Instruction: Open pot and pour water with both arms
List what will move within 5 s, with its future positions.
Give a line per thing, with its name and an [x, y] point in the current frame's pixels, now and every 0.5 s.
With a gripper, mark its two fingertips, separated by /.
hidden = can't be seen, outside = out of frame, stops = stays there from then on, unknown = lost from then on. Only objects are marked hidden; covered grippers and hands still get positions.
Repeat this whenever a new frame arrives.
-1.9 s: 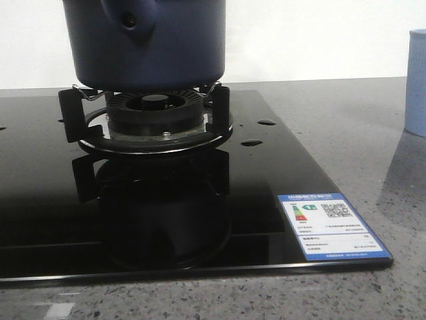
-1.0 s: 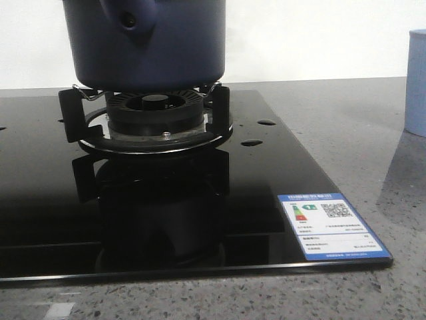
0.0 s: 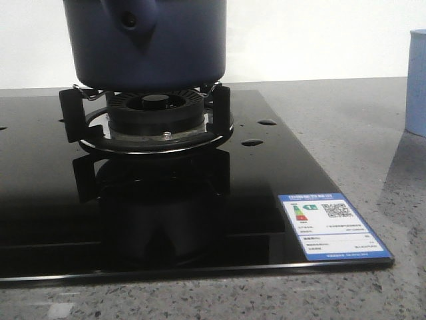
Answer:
light blue ribbed cup: [417, 84] [417, 84] [417, 84] [417, 84] [417, 83] [418, 73] [419, 41] hidden hidden [258, 1] hidden
right gripper: outside outside outside [410, 93]/[425, 91] [408, 89]/[425, 87] [397, 84]/[425, 80] [399, 48]/[425, 44] outside outside outside outside

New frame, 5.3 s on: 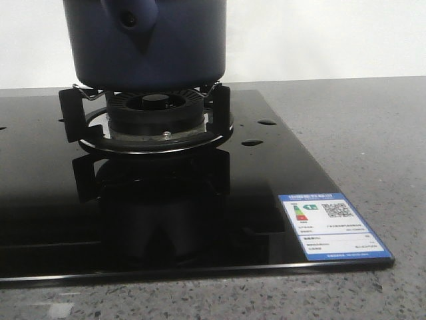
right gripper: outside outside outside outside outside outside [421, 69]/[425, 69] [409, 90]/[425, 89] [402, 93]/[425, 90] [415, 87]/[425, 87] outside

